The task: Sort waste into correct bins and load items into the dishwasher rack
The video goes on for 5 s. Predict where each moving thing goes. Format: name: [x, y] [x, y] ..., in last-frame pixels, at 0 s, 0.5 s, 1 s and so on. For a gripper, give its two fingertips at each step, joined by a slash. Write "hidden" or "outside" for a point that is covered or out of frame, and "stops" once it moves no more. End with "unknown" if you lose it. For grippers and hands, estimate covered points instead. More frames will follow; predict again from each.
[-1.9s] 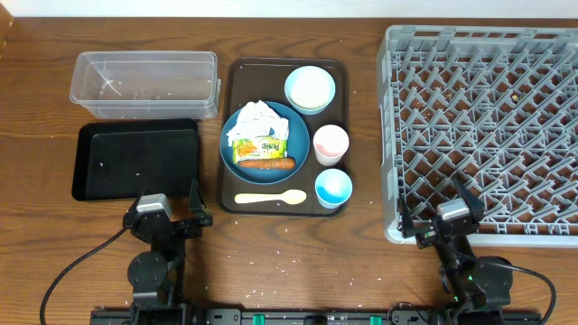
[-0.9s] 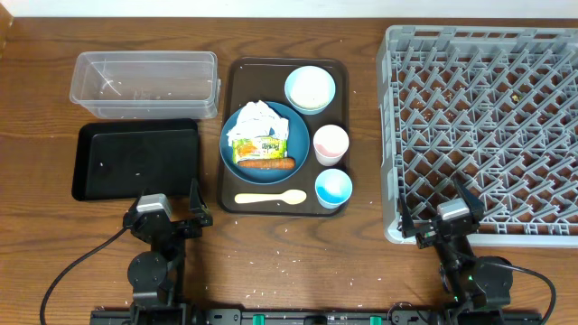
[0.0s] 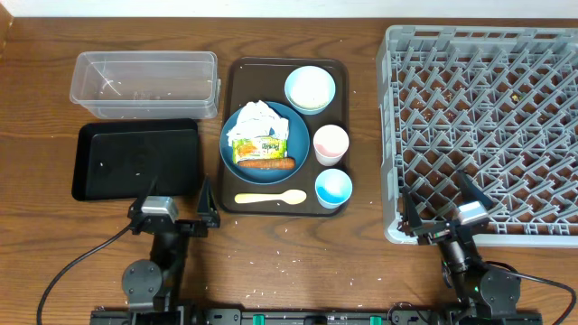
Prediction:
crumpled white napkin: [257, 123] [257, 123] [257, 123] [257, 123] [259, 124] [254, 130] [243, 112] [196, 83] [183, 78] [186, 85] [186, 85]
robot's left gripper: [160, 176]/[207, 178] [155, 133]/[208, 141] [220, 86]/[265, 88] [247, 114]/[285, 120] [245, 128]/[278, 141] [260, 134]/[261, 134] [254, 88]/[254, 88] [194, 52]/[195, 52] [160, 71]/[177, 74] [152, 64]/[183, 69] [234, 97]/[263, 104]
robot's right gripper: [403, 188]/[453, 172] [409, 184]/[462, 163] [391, 162]/[436, 139] [382, 173]/[423, 149] stops

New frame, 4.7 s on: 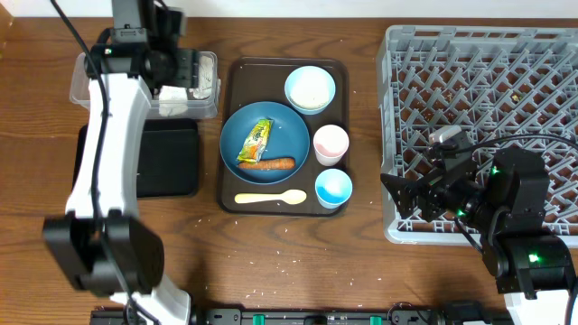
yellow-green snack wrapper: [256, 141] [256, 141] [256, 141] [251, 142] hidden [179, 88] stops
orange carrot: [266, 163] [266, 163] [266, 163] [266, 163] [266, 163] [266, 163] [266, 163] [266, 163] [263, 160] [246, 141] [229, 123]
robot's left gripper: [170, 66]/[202, 70] [248, 121]/[275, 127] [256, 138]/[272, 142] [263, 140]/[264, 140] [217, 56]/[218, 56] [164, 60]/[192, 58] [208, 92]/[241, 100] [256, 149]/[276, 170] [266, 158]/[282, 177] [276, 159]/[278, 162] [252, 109]/[257, 111]

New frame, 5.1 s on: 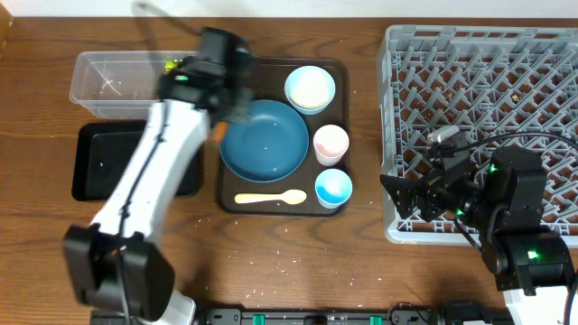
orange carrot: [226, 119] [200, 138] [174, 156] [148, 174] stops
light blue cup: [333, 188] [333, 188] [333, 188] [333, 188] [333, 188] [333, 188] [328, 181] [314, 147] [322, 138] [325, 134] [325, 133]
robot's left gripper: [227, 104]/[233, 105] [136, 156]/[137, 151] [142, 185]/[138, 161] [130, 143]/[139, 114] [242, 113]/[270, 108] [302, 176]/[328, 180] [313, 185]/[314, 185] [291, 144]/[292, 144] [308, 140]/[308, 140] stops
robot's right gripper: [382, 176]/[421, 154] [382, 176]/[421, 154] [382, 177]/[421, 154] [382, 176]/[421, 154] [382, 175]/[421, 152] [381, 177]/[421, 155] [381, 178]/[421, 156] [365, 145]/[395, 119] [316, 158]/[326, 122] [312, 158]/[319, 121] [318, 151]/[324, 121]

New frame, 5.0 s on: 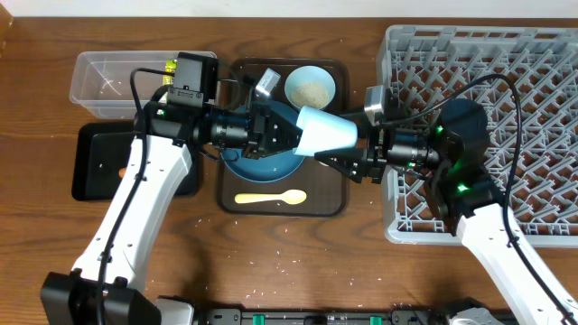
light blue cup: [325, 133] [379, 119] [416, 135] [428, 166] [420, 183] stops
pink cup: [331, 144] [331, 144] [331, 144] [331, 144] [331, 144] [331, 144] [331, 141] [331, 134] [304, 107] [298, 107] [296, 107]
robot's left gripper: [309, 141]/[310, 140] [296, 139]/[305, 135] [248, 131]/[264, 128] [230, 134]/[246, 131] [229, 136]/[245, 133] [269, 110]/[294, 111] [310, 135]/[324, 137] [314, 127]/[314, 127] [282, 97]/[283, 97] [285, 104]/[285, 103] [288, 106]/[288, 106]
robot's right gripper: [318, 151]/[324, 121] [375, 112]/[389, 100] [410, 148]/[438, 152] [418, 164]/[447, 168] [406, 178]/[443, 182] [400, 164]/[447, 170] [407, 160]/[455, 166] [399, 144]/[447, 148] [345, 104]/[374, 80] [307, 137]/[321, 95] [298, 130]/[305, 103]

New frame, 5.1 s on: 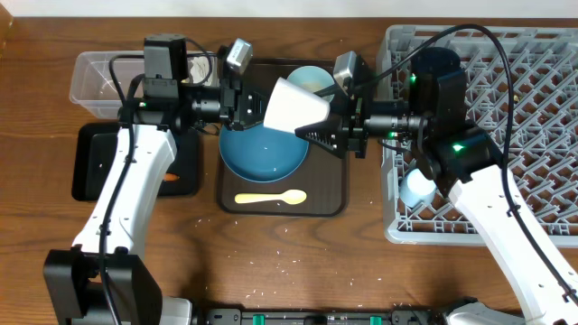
pink cup: [296, 107] [368, 89] [411, 128] [454, 167] [470, 182] [468, 182] [466, 182] hidden hidden hidden [466, 182]
robot's left gripper: [289, 107]/[289, 106] [278, 100]/[281, 95] [251, 101]/[261, 95] [212, 120]/[226, 113] [209, 120]/[223, 113] [253, 134]/[271, 132] [253, 140]/[272, 140] [199, 133]/[222, 128] [191, 135]/[214, 128] stops
robot's right gripper: [297, 130]/[304, 104] [375, 108]/[393, 99] [470, 157]/[498, 168] [468, 174]/[497, 185] [451, 152]/[495, 172] [428, 86]/[476, 93] [396, 77]/[437, 80] [318, 100]/[349, 102] [301, 126]/[323, 130] [310, 137]/[314, 138] [313, 152]/[313, 152]

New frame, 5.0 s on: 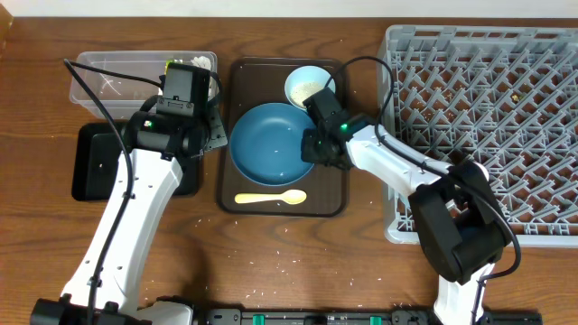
dark blue plate: [274, 144] [343, 102] [433, 58] hidden hidden [540, 52] [536, 57] [532, 60] stops
robot's right gripper: [313, 152]/[313, 152] [333, 135]/[333, 135] [519, 77]/[519, 77] outside outside outside [532, 71]/[571, 66] [516, 93]/[572, 95] [474, 62]/[532, 68] [411, 60]/[458, 59] [338, 67]/[381, 60]

